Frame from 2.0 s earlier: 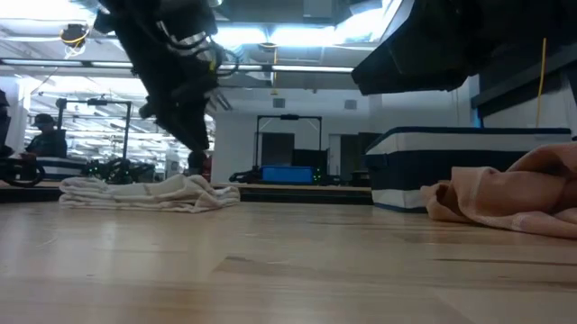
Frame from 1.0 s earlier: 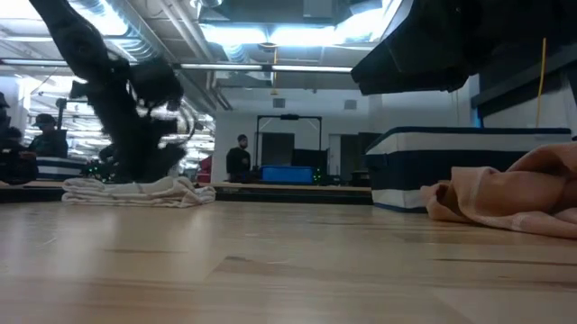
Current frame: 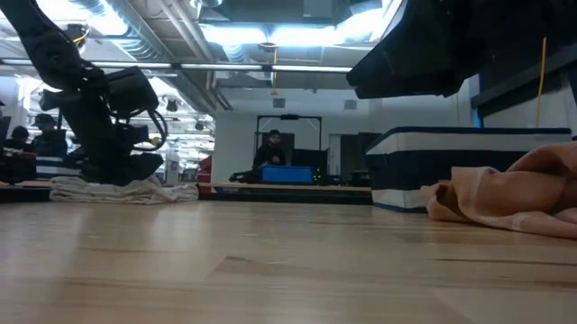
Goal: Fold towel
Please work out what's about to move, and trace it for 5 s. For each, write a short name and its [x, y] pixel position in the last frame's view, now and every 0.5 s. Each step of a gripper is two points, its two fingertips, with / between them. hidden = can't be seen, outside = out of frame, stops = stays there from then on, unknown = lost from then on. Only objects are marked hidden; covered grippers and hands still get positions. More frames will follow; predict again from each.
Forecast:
white plaid towel: hidden hidden hidden hidden hidden hidden hidden [419, 184] [346, 187] [254, 189] [198, 191]
salmon pink towel: [518, 193] [518, 193] [518, 193] [518, 193] [518, 193] [518, 193] hidden hidden hidden hidden [422, 198]
robot's left gripper: [124, 197]/[136, 200] [190, 130]/[197, 124] [179, 113]/[176, 102] [174, 114]/[171, 102] [178, 114]/[177, 104] [179, 114]/[178, 103] [205, 71]/[204, 54] [205, 90]/[197, 68] [158, 91]/[149, 61] [117, 96]/[112, 71] outside
robot's right gripper: [343, 70]/[353, 85] [344, 72]/[353, 86] [383, 14]/[381, 24] outside outside outside outside [248, 52]/[248, 52] [232, 45]/[239, 51] [298, 56]/[295, 68] [276, 65]/[277, 82]

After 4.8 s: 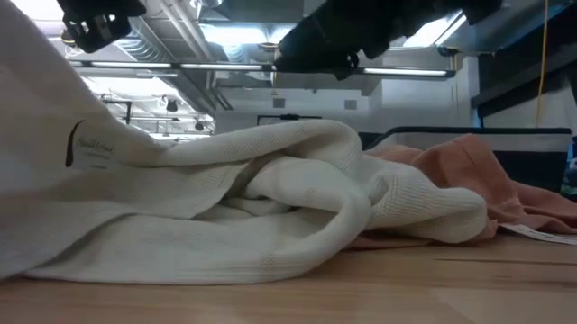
white plaid towel: [198, 191] [198, 191] [198, 191] [200, 193] [203, 199] [201, 198] [203, 198] [199, 189] [193, 177] stops
robot's left gripper: [140, 9]/outside outside [56, 13]/outside [48, 71]/outside [91, 139]/[49, 103] [55, 124]/[6, 85] [25, 152]/[14, 148] outside outside outside outside
robot's right gripper: [273, 37]/[271, 56] [263, 99]/[266, 115] [264, 100]/[268, 121] [272, 96]/[278, 118] [272, 100]/[279, 119] [272, 101]/[279, 120] [272, 101]/[279, 121] [257, 28]/[261, 52] [243, 80]/[246, 73] [249, 167]/[248, 156] [221, 187]/[219, 174]

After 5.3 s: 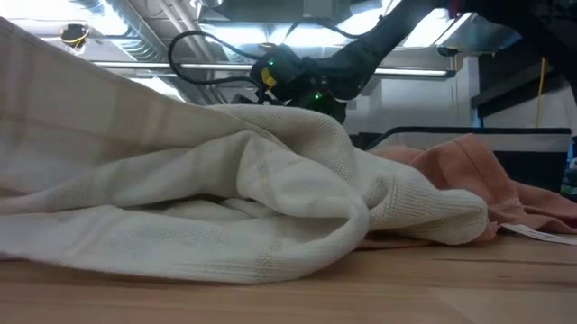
white plaid towel: [195, 180] [195, 180] [195, 180] [230, 145] [246, 117] [243, 101] [232, 94] [221, 87] [231, 89] [216, 96] [183, 118]
robot's right gripper: [217, 184]/[214, 175] [203, 201]/[203, 194] [228, 134]/[228, 134] outside outside outside outside outside outside outside outside

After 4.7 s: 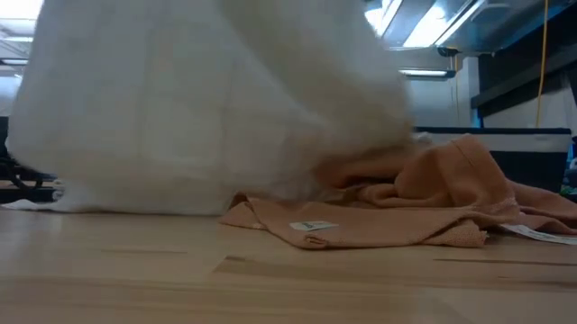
white plaid towel: [207, 99] [167, 131] [144, 153] [145, 166] [147, 167] [149, 168] [212, 178] [203, 176] [194, 175] stops
salmon pink towel: [422, 198] [422, 198] [422, 198] [422, 198] [422, 198] [424, 211] [536, 225] [523, 226] [509, 227] [509, 227] [524, 220]
robot's left gripper: outside outside outside [104, 29]/[104, 29] [106, 33]/[106, 33] stops
robot's right gripper: outside [275, 7]/[275, 7] [206, 39]/[208, 40] [249, 58]/[253, 71] [421, 92]/[408, 100] [411, 206]/[414, 204] outside outside outside outside [454, 270]/[403, 253]

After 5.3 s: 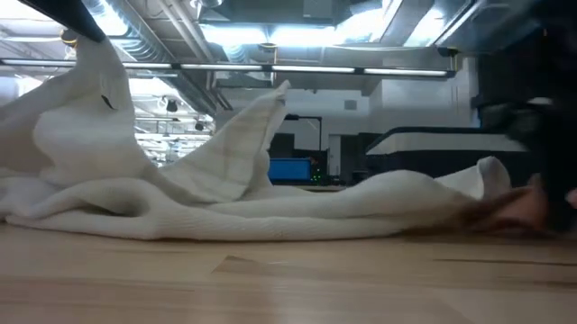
white plaid towel: [200, 178] [198, 178] [198, 178] [198, 178] [207, 168] [230, 142] [252, 117] [268, 100] [262, 90] [242, 86] [247, 88]
salmon pink towel: [545, 211] [552, 198] [552, 198] [552, 198] [552, 198] [552, 198] [552, 198] [539, 205] [534, 209] stops
robot's left gripper: [100, 38]/[100, 37] [87, 38]/[87, 38] [89, 36]/[89, 36] [89, 32]/[89, 31] [89, 32]/[89, 32] [91, 31]/[91, 31] outside outside outside outside outside
robot's right gripper: outside/[571, 226] outside/[564, 137] [372, 65]/[369, 79] [301, 100]/[292, 86] [283, 91]/[261, 67] [261, 70]/[260, 68] outside outside outside outside outside

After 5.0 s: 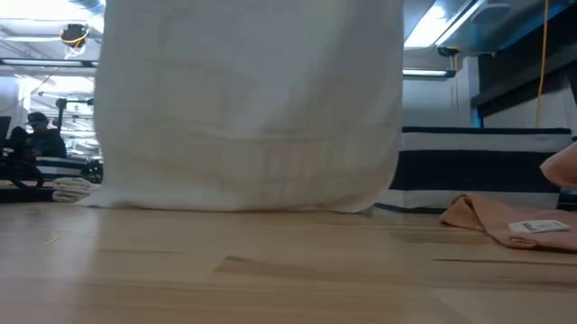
white plaid towel: [247, 88] [234, 94] [220, 100] [215, 101] [222, 96] [233, 98] [245, 103] [248, 101] [215, 103] [200, 120] [206, 135]

